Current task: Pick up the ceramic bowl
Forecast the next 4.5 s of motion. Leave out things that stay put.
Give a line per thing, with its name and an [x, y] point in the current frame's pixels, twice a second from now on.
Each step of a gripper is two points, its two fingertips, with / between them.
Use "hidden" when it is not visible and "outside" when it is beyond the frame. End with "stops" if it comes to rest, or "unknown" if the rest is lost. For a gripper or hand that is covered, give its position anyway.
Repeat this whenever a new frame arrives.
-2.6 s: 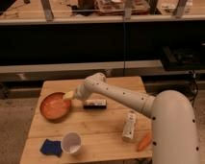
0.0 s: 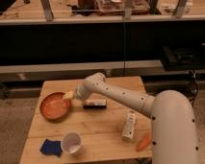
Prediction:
robot's right gripper: [81, 103]/[63, 99] [72, 105]/[53, 103] [72, 106]/[53, 104] [72, 106]/[54, 104] [70, 107]/[57, 105] [67, 106]/[62, 106] [69, 104]/[64, 104] [70, 103]/[65, 103] [72, 101]/[67, 101] [73, 100]/[68, 100]

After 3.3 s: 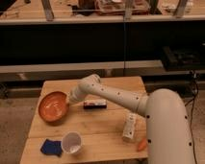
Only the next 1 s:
orange ceramic bowl: [54, 107] [56, 105] [57, 104]
robot's right gripper: [69, 104]/[64, 103] [71, 102]/[66, 101] [73, 100]/[68, 100]

